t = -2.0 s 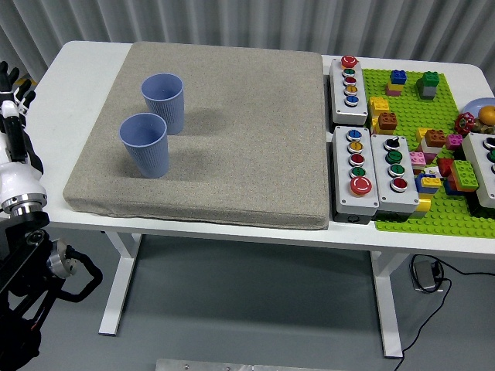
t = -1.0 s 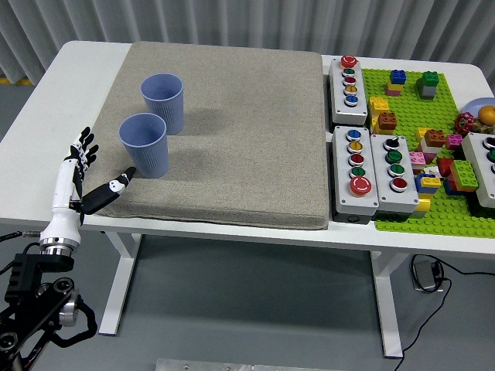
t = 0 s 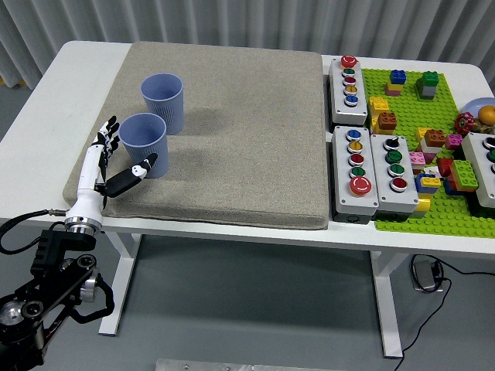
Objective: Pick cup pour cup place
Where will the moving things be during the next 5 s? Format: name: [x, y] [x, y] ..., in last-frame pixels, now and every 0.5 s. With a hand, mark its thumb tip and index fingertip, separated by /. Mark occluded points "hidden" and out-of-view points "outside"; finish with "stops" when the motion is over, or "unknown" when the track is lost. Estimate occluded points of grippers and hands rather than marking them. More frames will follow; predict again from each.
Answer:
blue ribbed cup: [145, 144] [147, 143] [146, 143] [145, 144] [146, 144] [146, 144] [142, 143] [130, 129] [114, 100] [121, 73] [119, 56]
white five-fingered robot hand: [154, 156]/[114, 117] [163, 156]/[123, 117] [168, 156]/[127, 117] [166, 153]/[125, 116] [167, 151]/[130, 120] [166, 152]/[139, 128] [163, 147]/[136, 127] [152, 136]/[124, 113] [135, 113]/[109, 82] [140, 94]/[117, 56] [138, 80]/[120, 37]

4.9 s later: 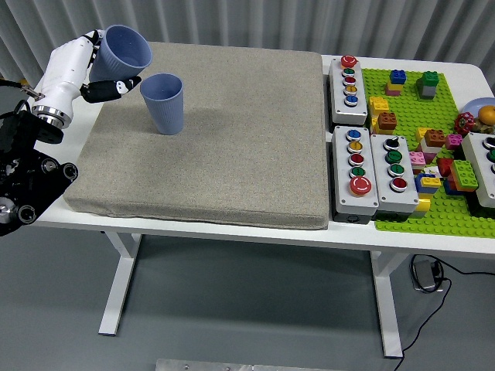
blue ribbed cup: [118, 57] [123, 53] [121, 55] [125, 57] [125, 58] [125, 59] [126, 60] [127, 62] [128, 64] [126, 62] [118, 45]
white five-fingered robot hand: [138, 80]/[119, 37] [141, 80]/[125, 36] [135, 82]/[130, 38] [135, 83]/[135, 41] [134, 84]/[135, 42] [133, 84]/[135, 43] [132, 85]/[135, 44] [132, 87]/[137, 46] [132, 88]/[138, 48] [132, 86]/[137, 45] [130, 73]/[126, 27]

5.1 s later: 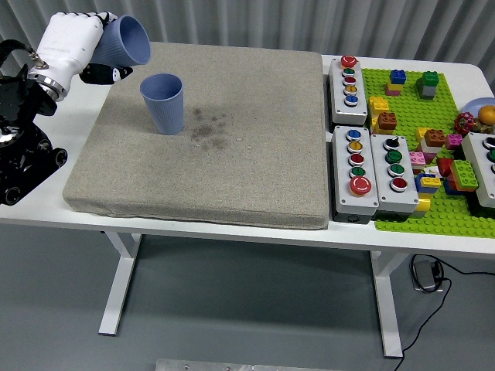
blue ribbed cup: [117, 42] [84, 39] [112, 75] [117, 107] [127, 136] [138, 150] [144, 149] stops
white five-fingered robot hand: [130, 70]/[124, 23] [111, 49]/[77, 24] [138, 84]/[101, 60] [142, 117]/[108, 94] [150, 142]/[118, 123] [161, 156]/[130, 135] [166, 157]/[137, 134] [166, 157]/[136, 134] [166, 157]/[129, 125] [167, 159]/[127, 123] [165, 162]/[122, 124]

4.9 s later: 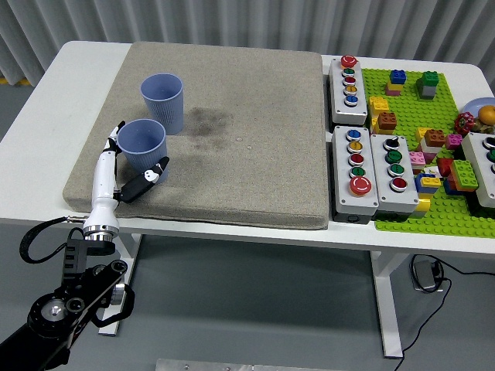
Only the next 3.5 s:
white five-fingered robot hand: [166, 160]/[124, 122] [162, 172]/[117, 132] [156, 185]/[111, 142] [138, 157]/[87, 113] [105, 96]/[42, 52] [18, 49]/[7, 28] outside outside

